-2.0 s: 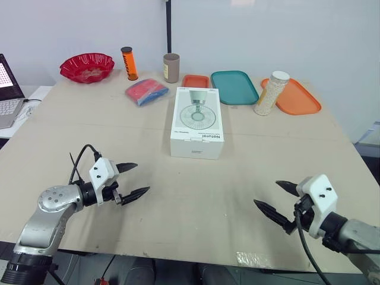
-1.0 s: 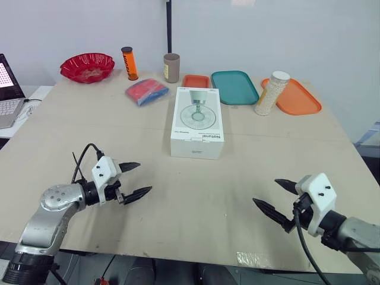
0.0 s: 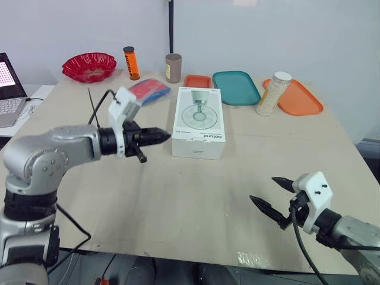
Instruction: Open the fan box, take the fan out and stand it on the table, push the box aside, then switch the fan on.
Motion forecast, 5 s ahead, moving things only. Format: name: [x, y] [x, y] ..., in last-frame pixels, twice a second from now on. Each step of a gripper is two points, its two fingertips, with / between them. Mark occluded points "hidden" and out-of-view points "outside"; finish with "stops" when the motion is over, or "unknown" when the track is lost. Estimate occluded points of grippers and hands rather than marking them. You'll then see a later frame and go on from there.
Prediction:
left gripper: [169, 134]/[171, 136] [176, 131]/[178, 133] [184, 128]/[186, 130] [190, 126]/[192, 128] [192, 127]/[193, 128] [193, 127]/[195, 129] stops
right gripper: [271, 178]/[249, 195] [262, 163]/[239, 180] [252, 148]/[229, 165] [241, 135]/[218, 152] [227, 132]/[206, 146] [218, 130]/[198, 142] [217, 127]/[197, 140] [216, 128]/[197, 142] [216, 129]/[196, 143] [215, 129]/[196, 142] [214, 127]/[194, 140]

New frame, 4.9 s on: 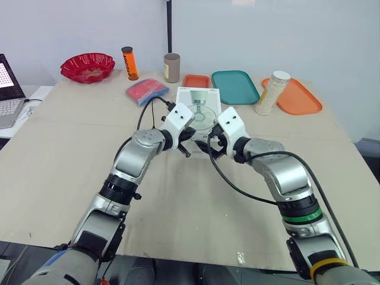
right gripper: [214, 128]/[194, 141] [214, 126]/[194, 139] [214, 125]/[194, 138] [214, 123]/[195, 137] [217, 129]/[198, 146] [219, 136]/[201, 155] [217, 148]/[202, 169] [222, 155]/[206, 173] [222, 149]/[203, 160] [221, 149]/[200, 161] [222, 152]/[198, 163]

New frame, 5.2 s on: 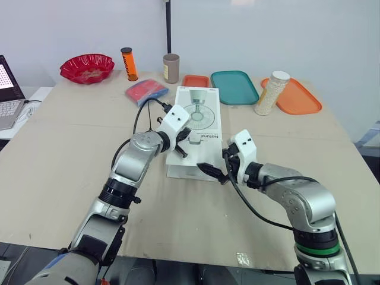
left gripper: [190, 129]/[192, 131] [184, 126]/[186, 127] [179, 123]/[181, 124] [173, 119]/[175, 121] [186, 129]/[189, 130] [189, 128]/[192, 130] [192, 128]/[194, 130] [192, 128]/[195, 130] [188, 127]/[190, 129] [180, 124]/[182, 126] [172, 122]/[174, 124]
right gripper: [223, 153]/[197, 164] [220, 142]/[196, 154] [218, 132]/[195, 143] [216, 122]/[194, 133] [216, 126]/[197, 136] [211, 139]/[206, 141] [217, 152]/[213, 154] [230, 148]/[226, 151] [227, 138]/[223, 140] [220, 133]/[217, 136] [214, 129]/[211, 131]

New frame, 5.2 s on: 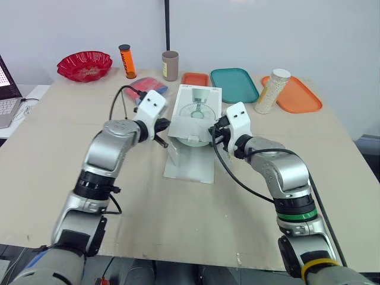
left gripper: [169, 121]/[171, 123] [175, 135]/[177, 136] [178, 145]/[181, 146] [173, 140]/[175, 141] [168, 135]/[170, 137] [159, 137]/[161, 138] [170, 148]/[172, 149] [186, 153]/[188, 155] [189, 149]/[190, 152] [190, 145]/[191, 149] [197, 145]/[196, 150]

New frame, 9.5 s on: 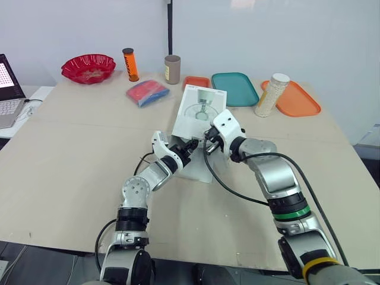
white cardboard fan box: [196, 129] [196, 128] [195, 129] [194, 130] [194, 130] [193, 130] [193, 130] [192, 130] [190, 131] stops
mint green desk fan: [199, 124] [197, 131] [196, 138] [194, 142] [194, 142] [194, 142] [193, 142] [189, 148] [179, 161] [174, 170] [172, 176]
left gripper: [198, 140]/[197, 145] [197, 147]/[195, 152] [192, 156]/[190, 161] [188, 160]/[185, 165] [185, 153]/[182, 159] [184, 148]/[181, 155] [186, 147]/[182, 155] [180, 156]/[177, 163] [169, 173]/[166, 181] [165, 184]/[161, 192] [164, 192]/[160, 201]
right gripper: [207, 131]/[204, 133] [207, 130]/[204, 132] [205, 129]/[202, 132] [204, 130]/[202, 132] [204, 130]/[201, 132] [204, 130]/[201, 132] [203, 130]/[200, 132] [202, 130]/[199, 132] [199, 130]/[196, 132] [196, 131]/[193, 134] [193, 132]/[190, 134]

